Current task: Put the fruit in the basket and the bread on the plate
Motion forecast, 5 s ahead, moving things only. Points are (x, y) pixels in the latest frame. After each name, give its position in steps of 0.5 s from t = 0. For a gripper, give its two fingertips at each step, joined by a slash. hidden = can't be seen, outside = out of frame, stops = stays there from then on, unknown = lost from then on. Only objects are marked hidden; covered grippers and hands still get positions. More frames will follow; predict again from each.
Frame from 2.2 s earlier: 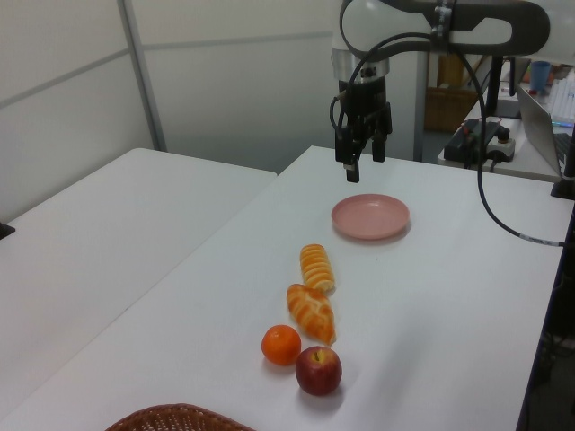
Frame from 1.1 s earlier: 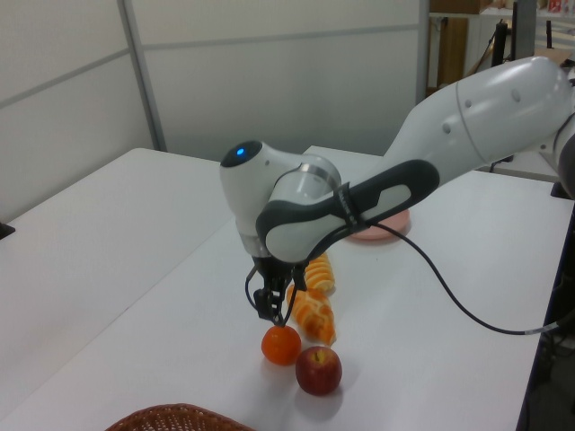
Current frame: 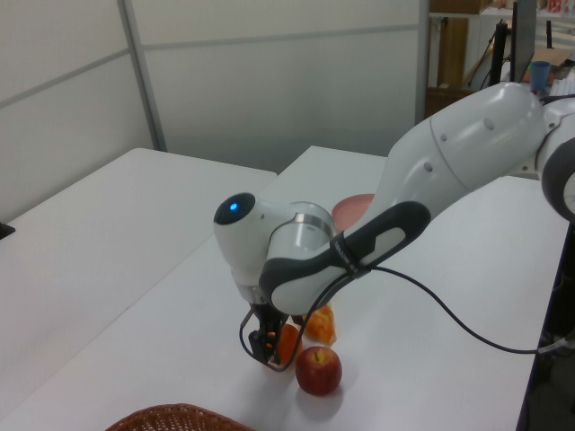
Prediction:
orange: (281, 345) (281, 345) (253, 352) (234, 401) hidden hidden hidden hidden hidden hidden hidden
croissant: (312, 312) (312, 312) (312, 312) (312, 312) (312, 312) (312, 312) (312, 312) (312, 312) (312, 311) (305, 290) (314, 235)
gripper: (297, 325)/(275, 360) (295, 334)/(276, 363) (265, 334)/(244, 364) (247, 382)/(226, 422) outside (251, 400)/outside (294, 276)/(256, 298) (320, 292)/(279, 304) (325, 312)/(286, 322) (312, 287)/(291, 291) (300, 236)/(289, 237)

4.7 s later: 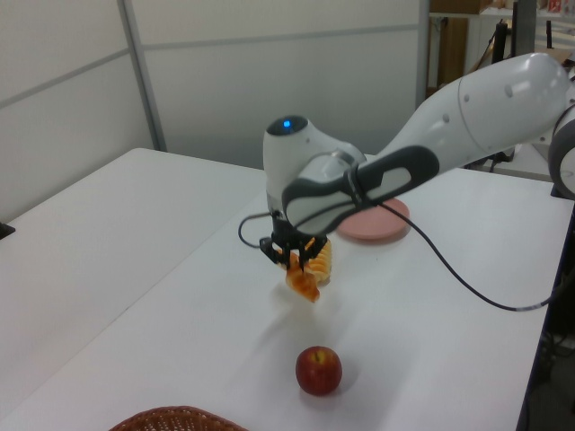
croissant: (299, 275) (325, 206) (388, 195) (388, 203) (383, 212) (382, 214) (382, 214) (382, 214) hidden (382, 214) (382, 214)
gripper: (301, 272)/(289, 274) (328, 202)/(318, 202) (392, 193)/(383, 193) (394, 203)/(386, 202) (399, 197)/(372, 196) (374, 208)/(339, 214) (345, 248)/(312, 267) (338, 274)/(311, 301) (335, 311)/(313, 346) (326, 330)/(306, 369) (327, 346)/(309, 386)

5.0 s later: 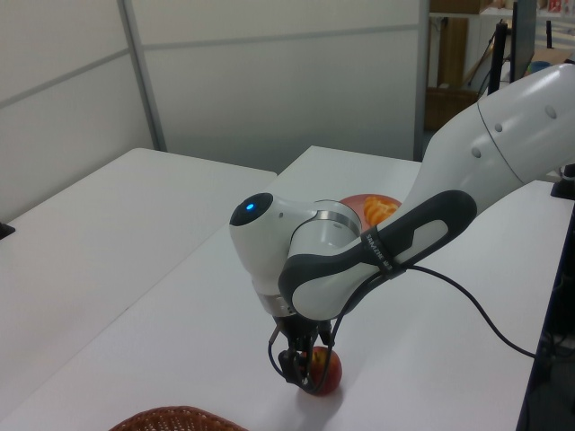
red apple: (319, 371) (319, 371) (299, 350) (272, 396) hidden hidden hidden hidden hidden hidden hidden
gripper: (327, 346)/(309, 386) (331, 355)/(314, 395) (312, 339)/(292, 375) (279, 371)/(257, 416) (268, 418)/outside outside (282, 285)/(242, 310) (329, 222)/(290, 234) (341, 219)/(304, 226) (345, 241)/(310, 249) (344, 245)/(309, 255)

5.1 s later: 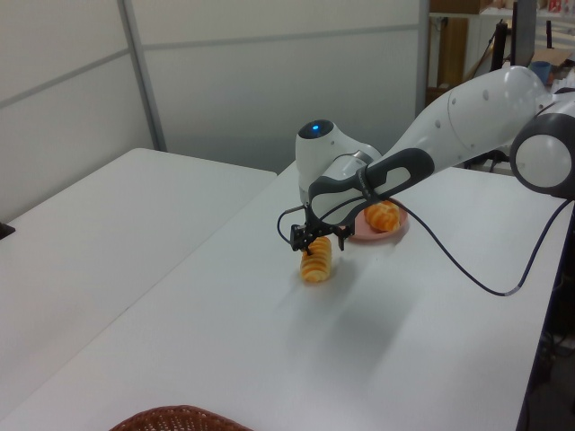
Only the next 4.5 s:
long ridged bread roll: (316, 260) (319, 260) (317, 228) (354, 193) (359, 208) (348, 214) stops
gripper: (341, 247)/(310, 256) (330, 258)/(317, 262) (314, 232)/(314, 232) (368, 186)/(368, 186) (375, 202)/(365, 203) (381, 193)/(352, 196) (355, 189)/(319, 200) (358, 185)/(330, 208) (357, 181)/(335, 205) unknown

